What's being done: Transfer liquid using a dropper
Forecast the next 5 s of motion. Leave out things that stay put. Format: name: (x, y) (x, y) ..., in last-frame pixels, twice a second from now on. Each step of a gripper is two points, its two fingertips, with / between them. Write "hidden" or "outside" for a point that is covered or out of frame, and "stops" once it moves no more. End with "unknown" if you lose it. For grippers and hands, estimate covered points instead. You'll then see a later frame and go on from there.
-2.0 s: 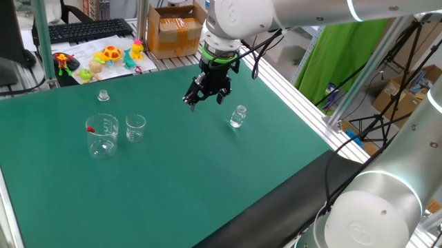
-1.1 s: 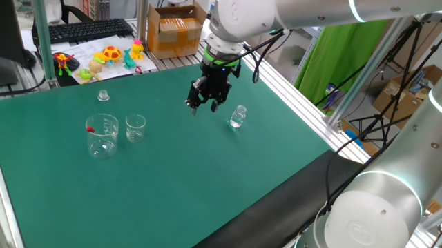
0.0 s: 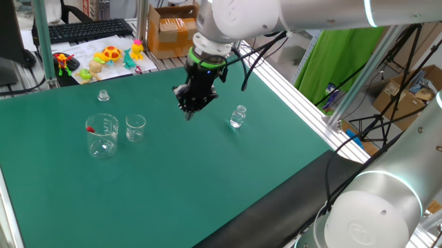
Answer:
gripper: (184, 120)/(184, 120) (177, 126)/(177, 126) (177, 126)/(177, 126) (177, 126)/(177, 126) (172, 130)/(172, 130) (160, 139)/(160, 139) (140, 143)/(140, 143) (125, 143)/(125, 143) (118, 142)/(118, 142) stops

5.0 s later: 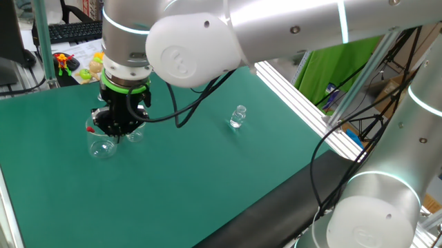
gripper: (115, 142)/(115, 142) (116, 143)/(116, 143) (116, 142)/(116, 142) (115, 142)/(115, 142) (114, 142)/(115, 142) (99, 138)/(111, 137) (86, 132)/(110, 129) (86, 131)/(102, 129) (83, 130)/(99, 129) (84, 132)/(92, 131) (83, 130)/(91, 130)

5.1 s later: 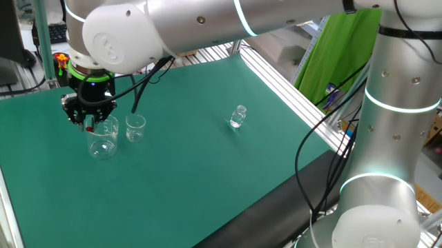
glass dropper with red bulb: (95, 136) (95, 136) (95, 136) (95, 136) (94, 136) (94, 136) (94, 135) (97, 129) (100, 123) (104, 117) (111, 112)
gripper: (83, 130)/(91, 130) (83, 130)/(91, 130) (82, 131)/(90, 130) (82, 131)/(90, 130) (82, 131)/(90, 131) (84, 131)/(88, 131) (86, 130)/(87, 130) (90, 125)/(91, 125) (96, 117)/(97, 117) (101, 111)/(101, 111) (109, 104)/(109, 104)

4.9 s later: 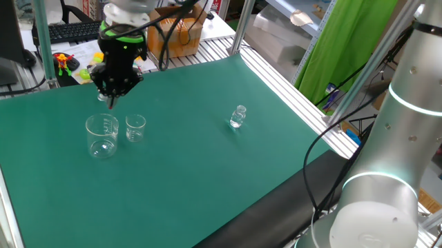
glass dropper with red bulb: (110, 113) (117, 107) (124, 100) (132, 95) (139, 92) (143, 91) (147, 92) (151, 93) stops
gripper: (109, 104)/(109, 104) (121, 99)/(121, 99) (126, 91)/(127, 91) (132, 84)/(133, 84) (140, 84)/(141, 84) (149, 86)/(149, 85) (152, 87)/(153, 86) (152, 87)/(153, 87) (152, 87)/(153, 87) (152, 87)/(153, 87) (156, 84)/(156, 84)

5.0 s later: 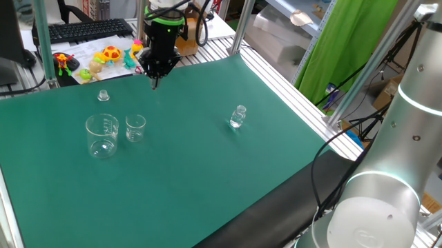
glass dropper with red bulb: (153, 94) (164, 92) (175, 90) (189, 90) (201, 91) (212, 90) (218, 89) (221, 86) (223, 83) stops
gripper: (153, 87)/(153, 87) (161, 86)/(161, 86) (173, 85)/(173, 84) (188, 84)/(188, 84) (201, 85)/(201, 85) (214, 85)/(214, 85) (220, 85)/(220, 85) (224, 81)/(224, 81) (226, 77)/(227, 77) stops

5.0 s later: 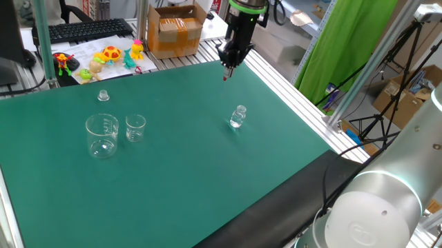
glass dropper with red bulb: (224, 83) (225, 83) (235, 89) (242, 90) (246, 89) (249, 89) (251, 90) (251, 91) (250, 94) (248, 96) (247, 98)
gripper: (226, 77)/(227, 77) (227, 78)/(227, 78) (233, 82)/(233, 82) (246, 84)/(246, 84) (250, 84)/(250, 84) (253, 82)/(254, 82) (256, 84)/(256, 84) (256, 86)/(256, 86) (255, 89)/(255, 89) (254, 91)/(254, 91) (252, 94)/(252, 94)

